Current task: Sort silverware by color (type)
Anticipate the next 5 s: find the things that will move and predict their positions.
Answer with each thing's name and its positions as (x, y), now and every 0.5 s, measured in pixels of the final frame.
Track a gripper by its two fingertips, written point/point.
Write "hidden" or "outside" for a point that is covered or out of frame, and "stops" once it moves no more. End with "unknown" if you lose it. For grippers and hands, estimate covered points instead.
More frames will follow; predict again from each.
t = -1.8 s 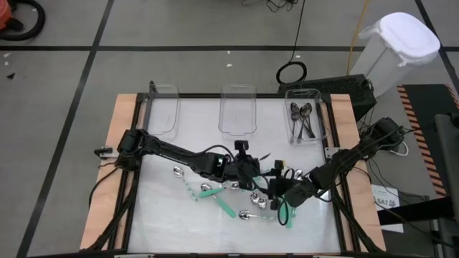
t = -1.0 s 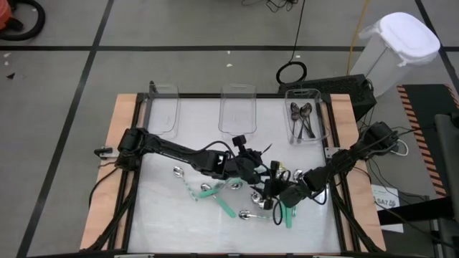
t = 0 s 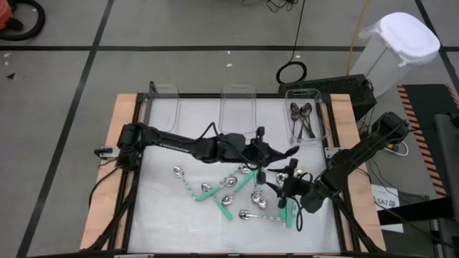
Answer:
dark metal spoon: (286, 155) (283, 182) (283, 189) (283, 192) (280, 192) (273, 189) (265, 187) (262, 186) (268, 176) (269, 178) (273, 178)
robot's left gripper: (287, 158)/(287, 158) (287, 188)/(287, 188) (287, 189)/(287, 190) (287, 193)/(287, 194) (285, 194)/(284, 197) (257, 170)/(258, 179) (257, 169)/(260, 177) (267, 174)/(269, 182) (273, 171)/(275, 179) (272, 175)/(272, 175) (275, 181)/(275, 181)
robot's right gripper: (265, 181)/(268, 170) (264, 195)/(265, 182) (265, 201)/(265, 187) (264, 198)/(263, 192) (263, 191)/(263, 191) (268, 170)/(268, 170) (268, 169)/(268, 169) (266, 174)/(266, 174) (265, 175)/(265, 175) (265, 176)/(265, 175) (272, 187)/(273, 180)

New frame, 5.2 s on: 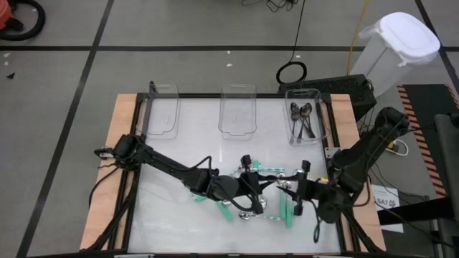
dark metal spoon: (275, 178) (278, 183) (279, 178) (283, 151) (288, 118) hidden (295, 127) stops
robot's left gripper: (277, 179)/(277, 179) (281, 182)/(281, 183) (270, 181)/(270, 184) (240, 169)/(242, 175) stops
robot's right gripper: (277, 186)/(279, 179) (278, 188)/(279, 184) (278, 183)/(278, 183) (276, 153)/(276, 153) (293, 120)/(293, 120) (309, 113)/(309, 113) (315, 117)/(316, 117) (317, 122)/(317, 122) (317, 122)/(317, 122) (316, 121)/(319, 119) (315, 120)/(321, 114)

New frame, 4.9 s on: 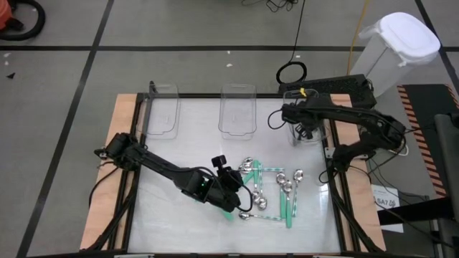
spoon with green-white patterned handle: (260, 170) (260, 170) (260, 170) (260, 170) (260, 170) (260, 169) (260, 165) (256, 153) (249, 137) (245, 118) (243, 101)
robot's right gripper: (317, 119)/(322, 114) (296, 130)/(302, 125) (275, 161)/(277, 153) (273, 173)/(273, 165) (269, 172)/(270, 165) (270, 170)/(270, 168) (270, 170)/(270, 169) (264, 159)/(265, 157) (254, 148)/(255, 147) (248, 128)/(250, 126) (244, 113)/(245, 112)

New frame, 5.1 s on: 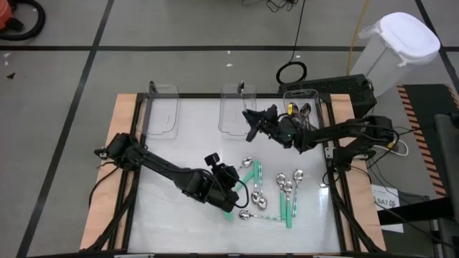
spoon with green-white patterned handle: (243, 98) (242, 92) (237, 94) (241, 95) (240, 100) (234, 114) (234, 118) stops
robot's left gripper: (234, 166)/(236, 171) (234, 159)/(237, 164) (234, 155)/(237, 160) (234, 155)/(237, 160) (234, 155)/(237, 160) (234, 160)/(237, 165) (233, 167)/(236, 173) (233, 171)/(235, 177) (232, 179)/(236, 184) (236, 175)/(239, 180) (236, 169)/(239, 174)
robot's right gripper: (243, 111)/(244, 110) (243, 105)/(244, 104) (239, 105)/(240, 105) (241, 107)/(243, 106) (243, 109)/(244, 108) (241, 110)/(246, 107) (244, 126)/(249, 120) (264, 168)/(267, 160) (259, 202)/(260, 193) (262, 209)/(262, 200) (266, 210)/(265, 200)

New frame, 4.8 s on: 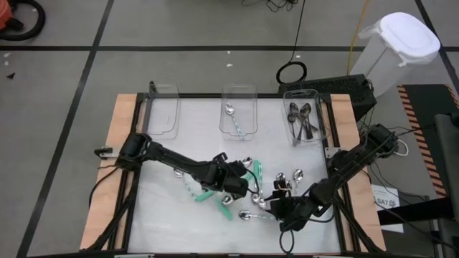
spoon with green-white patterned handle: (236, 171) (236, 171) (236, 171) (236, 171) (236, 171) (253, 165) (255, 137) (253, 109) (252, 102) (246, 104) (245, 107)
robot's left gripper: (237, 169)/(239, 174) (235, 169)/(237, 173) (234, 168)/(236, 172) (235, 170)/(236, 172) (235, 171)/(235, 172) (250, 163)/(250, 163) (255, 136)/(255, 137) (248, 108)/(248, 109) (250, 104)/(251, 104) (243, 105)/(243, 105) (240, 107)/(241, 108)
robot's right gripper: (265, 210)/(264, 201) (266, 209)/(265, 200) (266, 209)/(265, 200) (266, 209)/(265, 200) (266, 209)/(265, 200) (271, 204)/(269, 195) (273, 201)/(270, 193) (276, 198)/(274, 190) (283, 202)/(281, 194) stops

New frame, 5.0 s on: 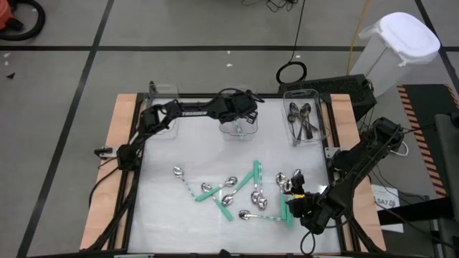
spoon with green-white patterned handle: (245, 107) (247, 114) (247, 118) stops
robot's left gripper: (240, 107)/(241, 108) (240, 110)/(241, 110) (239, 110)/(243, 112) (241, 112)/(245, 115) (236, 134)/(239, 139) (240, 168)/(243, 174) (238, 193)/(241, 198) (232, 209)/(235, 215) (232, 210)/(234, 216) (234, 207)/(236, 213) (234, 207)/(236, 213)
robot's right gripper: (286, 201)/(284, 193) (285, 200)/(283, 191) (285, 200)/(283, 191) (285, 199)/(283, 191) (287, 195)/(287, 187) (295, 204)/(299, 198) (299, 201)/(305, 197) (292, 199)/(299, 196) (299, 194)/(305, 191) (300, 190)/(301, 190) (298, 187)/(299, 186)

